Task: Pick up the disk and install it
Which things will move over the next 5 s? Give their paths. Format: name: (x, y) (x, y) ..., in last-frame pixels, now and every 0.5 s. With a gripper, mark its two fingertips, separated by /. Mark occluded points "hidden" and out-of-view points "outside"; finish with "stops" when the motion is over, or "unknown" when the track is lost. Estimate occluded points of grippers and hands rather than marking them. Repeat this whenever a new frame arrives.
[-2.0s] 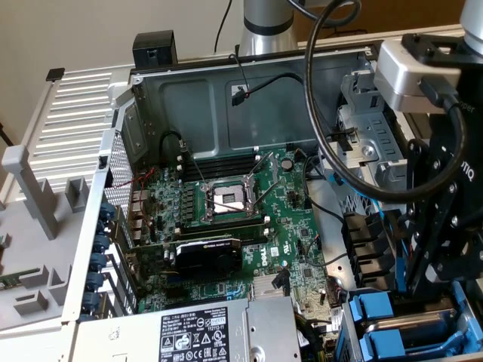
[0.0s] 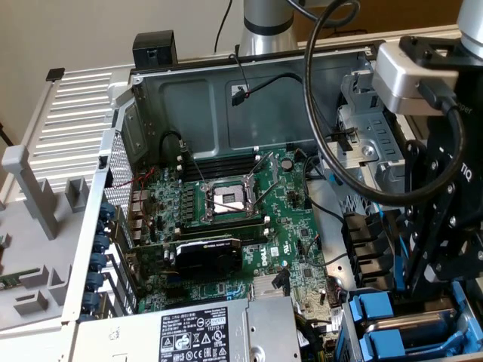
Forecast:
black robot gripper: (420, 301)/(412, 280) (420, 301)/(412, 280) (420, 301)/(411, 280) (420, 301)/(412, 280) (420, 300)/(412, 279) (421, 299)/(413, 278) (422, 299)/(413, 278) (423, 297)/(415, 276) (424, 295)/(416, 274) (425, 291)/(417, 270) (425, 290)/(417, 268)

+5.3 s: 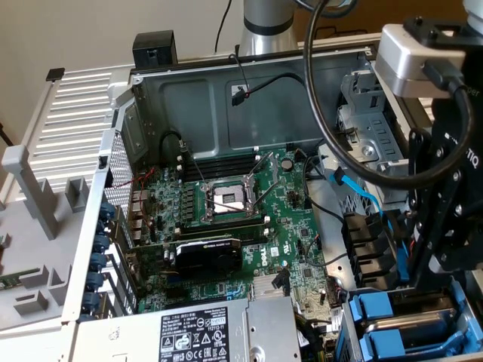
black robot gripper: (425, 290)/(417, 268) (424, 290)/(416, 268) (423, 289)/(415, 268) (422, 289)/(414, 268) (422, 291)/(414, 270) (423, 293)/(415, 272) (423, 295)/(415, 274) (424, 297)/(416, 276) stops

